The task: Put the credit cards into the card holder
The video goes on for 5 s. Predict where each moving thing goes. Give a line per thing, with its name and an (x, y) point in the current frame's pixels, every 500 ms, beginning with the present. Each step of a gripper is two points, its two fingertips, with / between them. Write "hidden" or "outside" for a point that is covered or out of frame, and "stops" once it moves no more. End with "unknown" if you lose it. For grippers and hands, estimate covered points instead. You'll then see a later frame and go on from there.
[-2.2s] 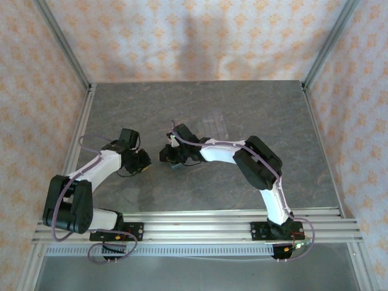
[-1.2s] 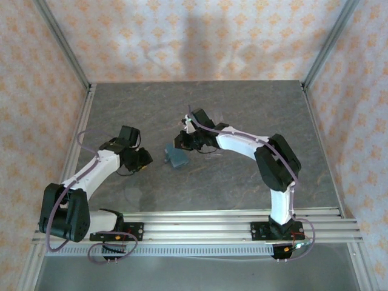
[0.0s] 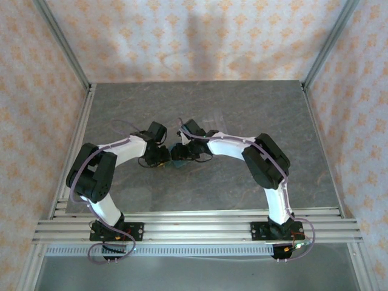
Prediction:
teal card holder: (179, 155) (184, 152) (186, 151) (187, 151) (187, 151) (185, 150) (186, 148) hidden hidden (179, 170) (180, 170)
robot's left gripper: (163, 163)/(166, 161) (163, 162)/(165, 161) (166, 154)/(169, 153) (174, 156)/(176, 155) (173, 158)/(175, 157) (173, 158)/(175, 157) (164, 162)/(170, 160) (138, 164)/(152, 157) (134, 166)/(149, 158) (146, 168)/(162, 163) (163, 170)/(177, 168)
robot's right gripper: (174, 158)/(180, 157) (180, 150)/(187, 151) (182, 142)/(190, 144) (188, 143)/(197, 145) (186, 147)/(194, 149) (183, 149)/(186, 150) (190, 147)/(190, 147) (197, 156)/(197, 156) (177, 172)/(186, 166) (186, 152)/(198, 149) (192, 158)/(201, 156)

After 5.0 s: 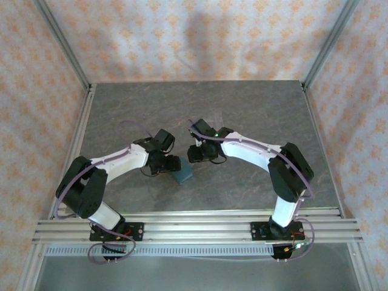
robot's right gripper: (192, 158)/(201, 156) (192, 159)/(197, 159) (193, 160)/(195, 160) (192, 161)/(192, 161) (187, 162)/(187, 162) (185, 162)/(185, 162) (184, 168)/(184, 168) (182, 170)/(182, 170) stops

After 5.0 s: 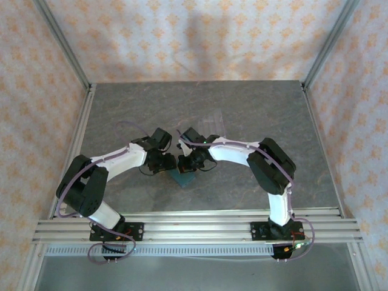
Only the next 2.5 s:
robot's left gripper: (164, 168)/(173, 167) (118, 138)/(141, 129) (101, 146)/(123, 139) (106, 142)/(127, 136) (112, 137)/(133, 132) (114, 135)/(136, 132)
robot's right gripper: (181, 171)/(181, 171) (167, 140)/(186, 137) (251, 119)/(273, 126) (268, 127)/(289, 135) (266, 140)/(286, 146) (268, 132)/(288, 139)

